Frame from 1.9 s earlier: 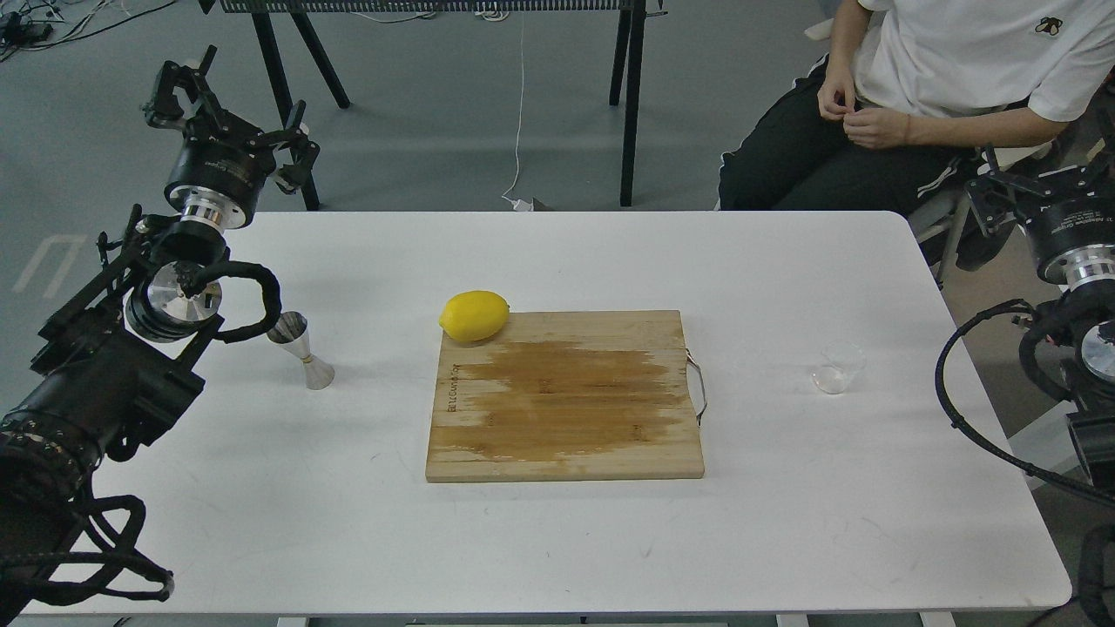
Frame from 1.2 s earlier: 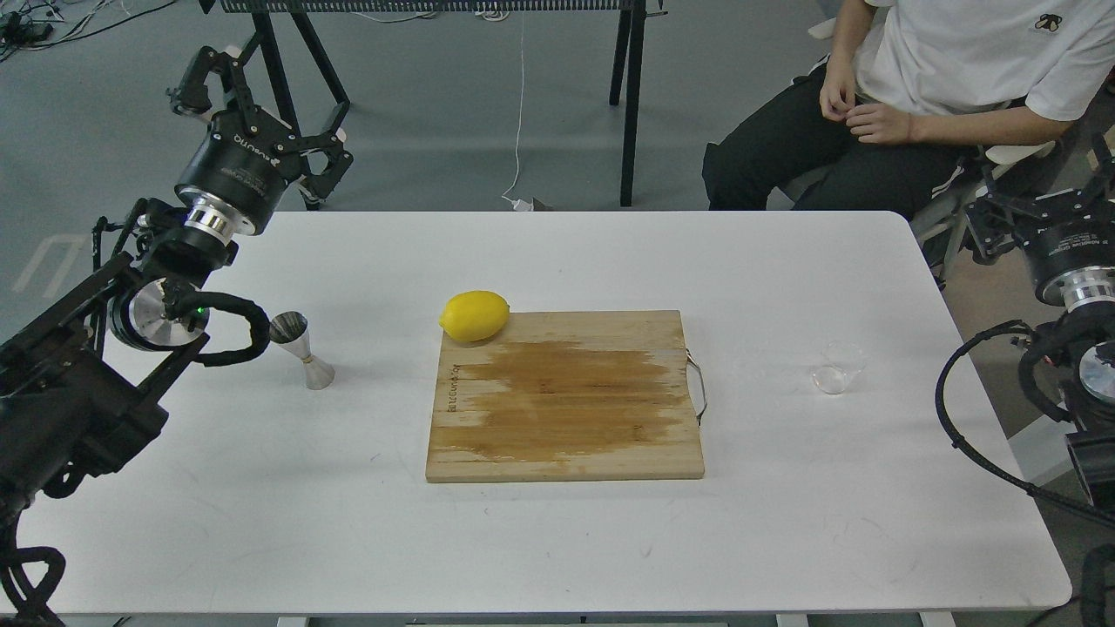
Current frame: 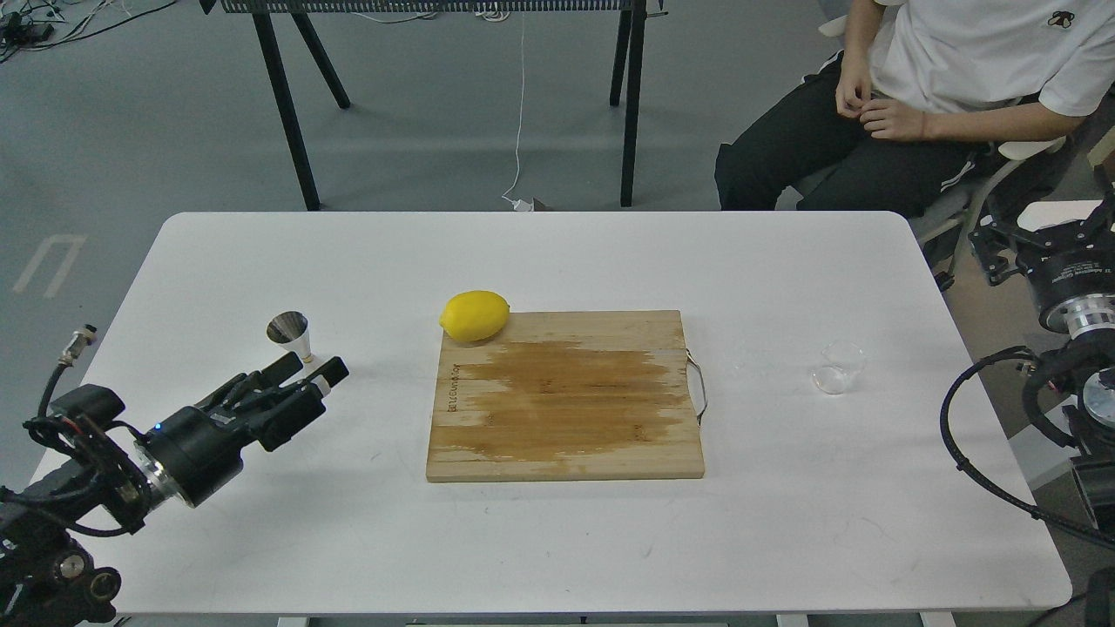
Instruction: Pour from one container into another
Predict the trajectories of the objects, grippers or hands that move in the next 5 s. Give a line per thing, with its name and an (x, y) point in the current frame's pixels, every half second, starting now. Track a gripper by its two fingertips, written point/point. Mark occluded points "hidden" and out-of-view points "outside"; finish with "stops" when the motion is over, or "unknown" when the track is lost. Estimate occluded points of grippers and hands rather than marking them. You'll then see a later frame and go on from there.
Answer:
steel double-cone jigger: (301, 350) (301, 350) (301, 350) (301, 345) (300, 339) (408, 311) (535, 314) (582, 361) (572, 356) (556, 364) (557, 363)
robot's left gripper: (345, 375)/(301, 365) (335, 403)/(286, 382) (337, 367)/(295, 352) (329, 357)/(309, 350) (318, 350)/(313, 349) (392, 251)/(388, 248) (559, 332)/(556, 328) (597, 373)/(592, 367) (586, 369)/(574, 356) (587, 374)/(562, 348) (570, 394)/(528, 350)
robot's right gripper: (1103, 169)/(1002, 195) (1101, 179)/(1002, 205) (1100, 181)/(1001, 207) (1102, 181)/(1003, 207) (1107, 179)/(1007, 205) outside/(1021, 212) outside/(1044, 220) outside/(1059, 221) stops

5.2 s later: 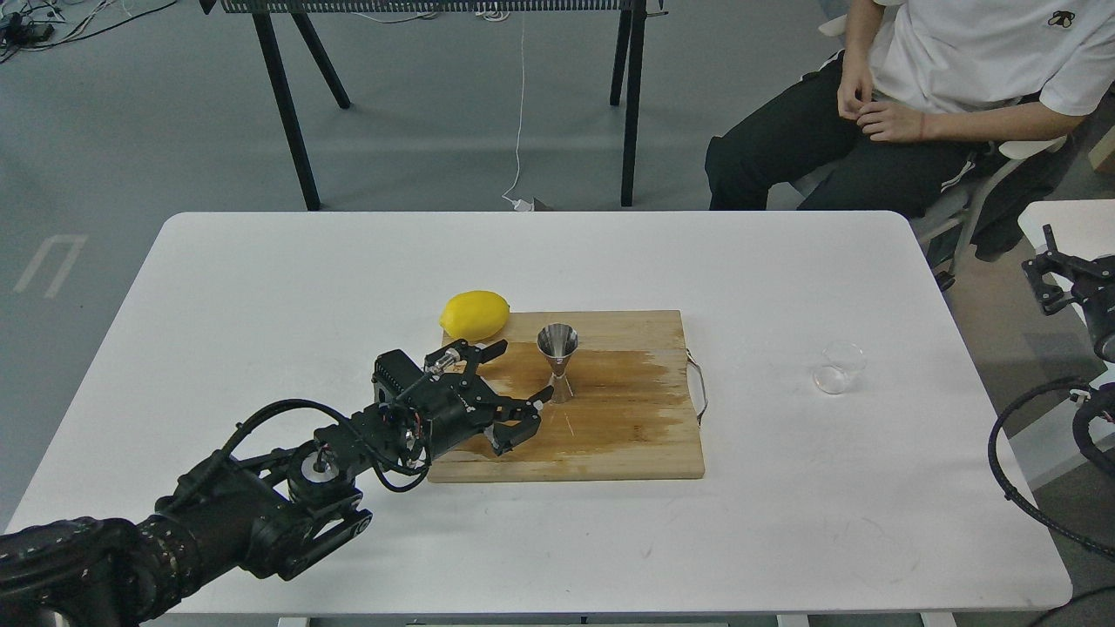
small clear glass cup: (836, 369) (836, 369) (836, 369) (836, 369) (836, 369) (836, 369) (836, 369) (836, 369) (836, 369) (835, 363) (791, 328)
robot's left gripper: (551, 397)/(510, 353) (470, 289)/(418, 273) (295, 89)/(326, 155) (214, 116)/(290, 172) (228, 137)/(303, 189) (240, 148)/(313, 200) (242, 155)/(314, 207) (236, 153)/(308, 206) (232, 147)/(306, 199) (230, 145)/(304, 197) (220, 140)/(296, 193)
robot's right gripper: outside/(1060, 223) outside/(1075, 235) outside/(1041, 286) (1053, 277)/(965, 298) (980, 353)/(904, 374) (936, 393)/(868, 411) (904, 369)/(838, 382) (877, 361)/(815, 374) (859, 359)/(811, 369) (848, 357)/(825, 361) (820, 289)/(796, 298)

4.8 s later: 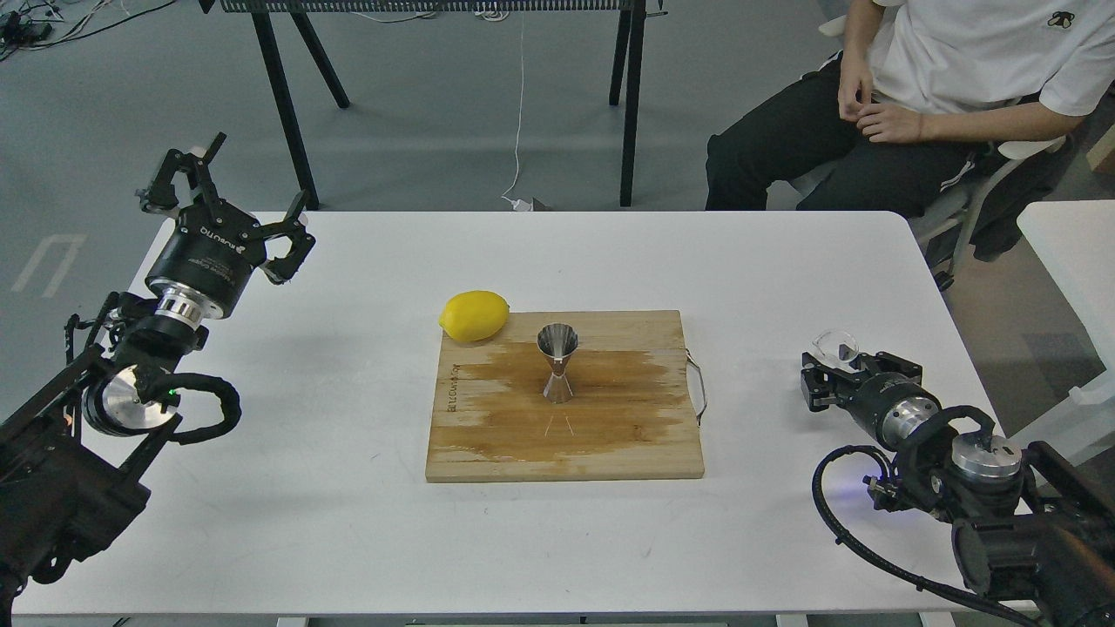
small clear glass cup: (833, 357) (748, 298) (639, 273) (610, 287) (596, 300) (586, 312) (575, 311) (567, 310) (571, 308) (562, 303) (553, 298)
robot's right gripper: (834, 342)/(812, 347) (788, 246)/(765, 261) (643, 252)/(627, 275) (614, 260)/(604, 287) (594, 279)/(587, 306) (587, 285)/(584, 312) (578, 276)/(577, 303) (566, 275)/(569, 301) (575, 272)/(579, 296) (561, 267)/(568, 291) (551, 258)/(561, 280)

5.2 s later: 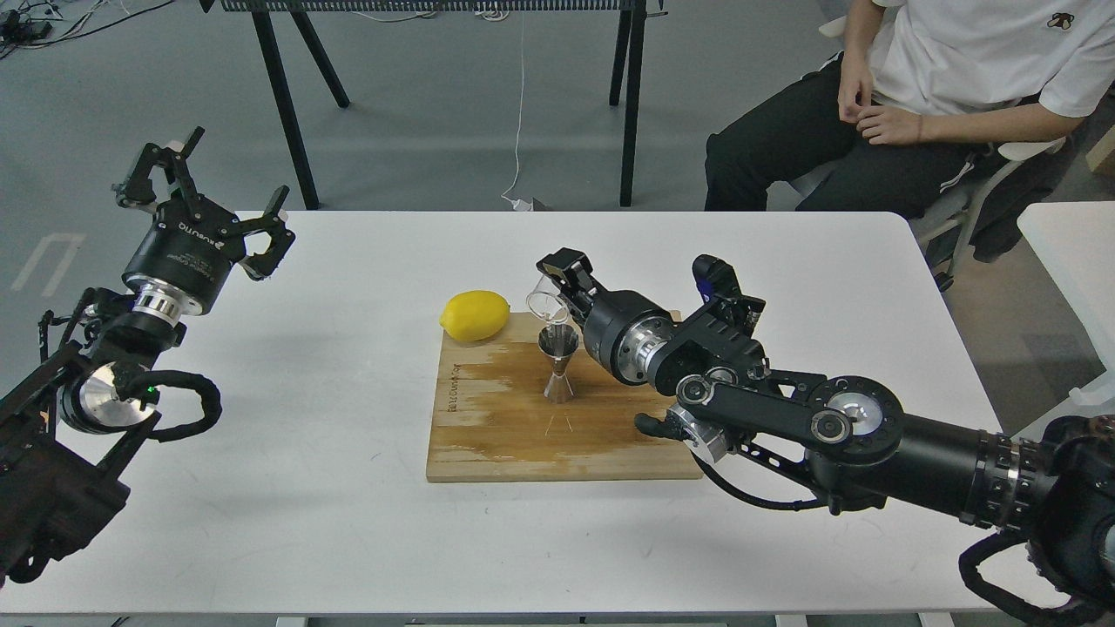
small clear glass cup: (551, 296) (563, 300) (563, 300) (564, 296) (566, 293) (615, 294) (690, 296) (770, 324) (819, 378) stops
robot's right gripper: (548, 261)/(559, 283) (558, 263)/(571, 283) (556, 266)/(570, 285) (557, 265)/(573, 282) (551, 265)/(568, 279) (572, 255)/(588, 271) (693, 247)/(688, 275) (815, 304)/(793, 322) (827, 367)/(803, 378) (819, 373)/(792, 384) (830, 371)/(796, 384)

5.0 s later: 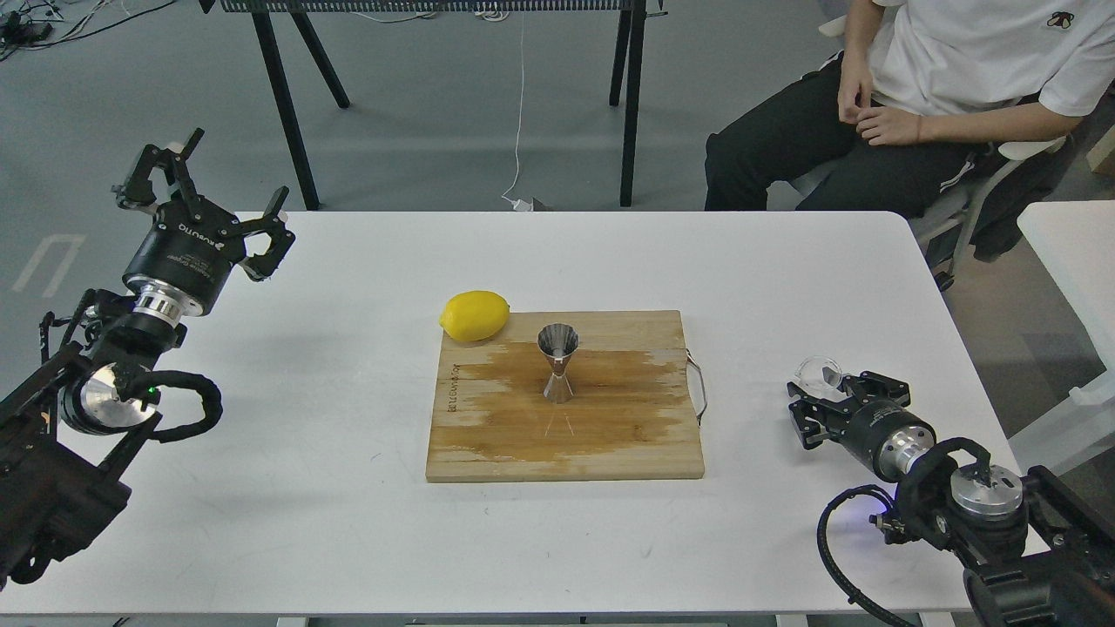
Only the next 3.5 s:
robot's left gripper: (203, 138)/(280, 192) (204, 138)/(280, 191) (203, 138)/(280, 191) (203, 138)/(280, 191) (204, 138)/(280, 191) (202, 137)/(278, 190) (184, 132)/(262, 186) (176, 113)/(257, 169)
robot's right gripper: (831, 370)/(795, 385) (842, 366)/(798, 383) (837, 366)/(802, 380) (832, 367)/(805, 377) (844, 363)/(797, 381) (879, 338)/(816, 362) (963, 155)/(885, 203) (1064, 33)/(956, 83)

